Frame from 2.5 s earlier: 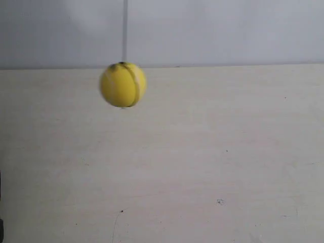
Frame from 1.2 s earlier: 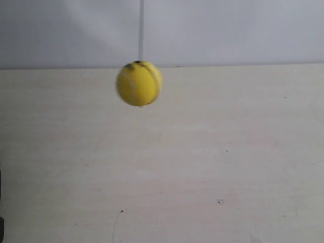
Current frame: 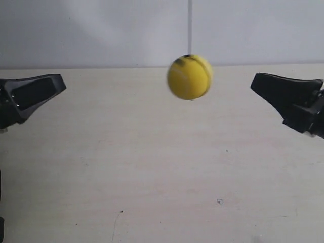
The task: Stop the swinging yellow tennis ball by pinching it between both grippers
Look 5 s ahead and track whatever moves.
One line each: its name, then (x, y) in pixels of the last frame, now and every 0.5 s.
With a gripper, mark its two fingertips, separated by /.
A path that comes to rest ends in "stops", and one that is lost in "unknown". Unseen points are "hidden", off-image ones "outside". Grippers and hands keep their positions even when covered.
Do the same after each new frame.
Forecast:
yellow tennis ball: (190, 77) (134, 75) (183, 76) (180, 80) (181, 85) (178, 92) (177, 102) (185, 113) (186, 112) (183, 113) (159, 95)
robot's left gripper: (61, 80)/(62, 80) (114, 78)/(115, 79) (156, 90)/(158, 91) (165, 78)/(166, 79) (163, 87)/(164, 88) (161, 92)/(162, 93) (162, 88)/(163, 89) (172, 104)/(172, 106) (165, 113)/(165, 115) (158, 112)/(159, 114) (141, 116)/(143, 118)
robot's right gripper: (255, 79)/(255, 79) (215, 88)/(215, 88) (188, 98)/(188, 98) (187, 102)/(187, 102) (196, 104)/(196, 104) (199, 79)/(199, 79) (195, 89)/(195, 89) (191, 98)/(191, 98) (190, 100)/(190, 100) (190, 103)/(190, 103) (199, 104)/(199, 104)

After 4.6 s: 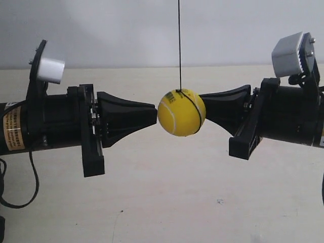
yellow tennis ball: (182, 113) (153, 90) (163, 99) (160, 89) (161, 93) (166, 99) (165, 103) (166, 103) (166, 105) (166, 106) (167, 108)
robot's left gripper: (157, 112)/(158, 114) (139, 115)/(140, 117) (137, 92)/(138, 94) (152, 107)/(153, 109) (152, 108)/(153, 110) (147, 105)/(148, 107) (145, 102)/(147, 104) (146, 100)/(148, 102) (146, 105)/(147, 107) (147, 105)/(148, 107) (153, 115)/(154, 117)
robot's right gripper: (192, 104)/(192, 104) (199, 104)/(199, 104) (192, 101)/(192, 101) (183, 107)/(183, 107) (184, 107)/(184, 107) (188, 108)/(188, 108) (185, 106)/(185, 106) stops

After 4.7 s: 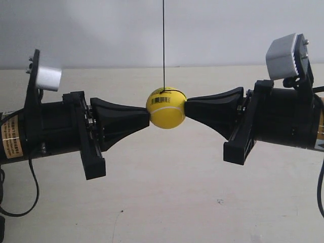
yellow tennis ball: (167, 108) (167, 108) (168, 108) (168, 109) (168, 112) (163, 127) (163, 132) (163, 124) (163, 128) (164, 134) (161, 141)
robot's left gripper: (149, 114)/(150, 116) (153, 114)/(154, 116) (153, 114)/(155, 116) (153, 114)/(155, 116) (154, 115)/(155, 117) (140, 98)/(141, 100) (60, 38)/(62, 39) outside outside stops
robot's right gripper: (184, 106)/(184, 106) (184, 106)/(184, 106) (184, 106)/(184, 106) (184, 106)/(184, 106) (185, 106)/(185, 106) (193, 99)/(193, 99) (240, 44)/(240, 44) outside outside stops

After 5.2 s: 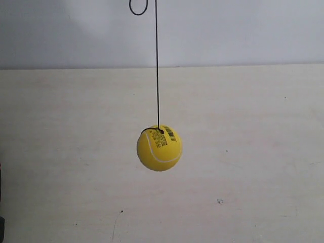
yellow tennis ball: (159, 148) (164, 155) (167, 139) (168, 144) (170, 150) (169, 158) (169, 162) (170, 165) (171, 168) (173, 162) (171, 182)

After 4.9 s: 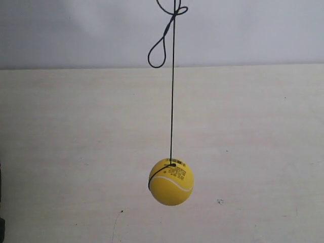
yellow tennis ball: (171, 182) (173, 182) (168, 191) (167, 200) (168, 189) (168, 194) (168, 204) stops

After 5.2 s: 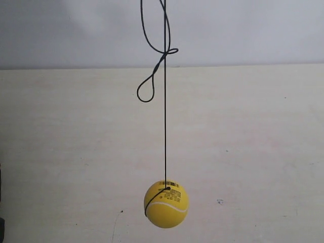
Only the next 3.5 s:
yellow tennis ball: (166, 204) (167, 201) (167, 200) (164, 206) (166, 194) (161, 210) (165, 200) (165, 210)

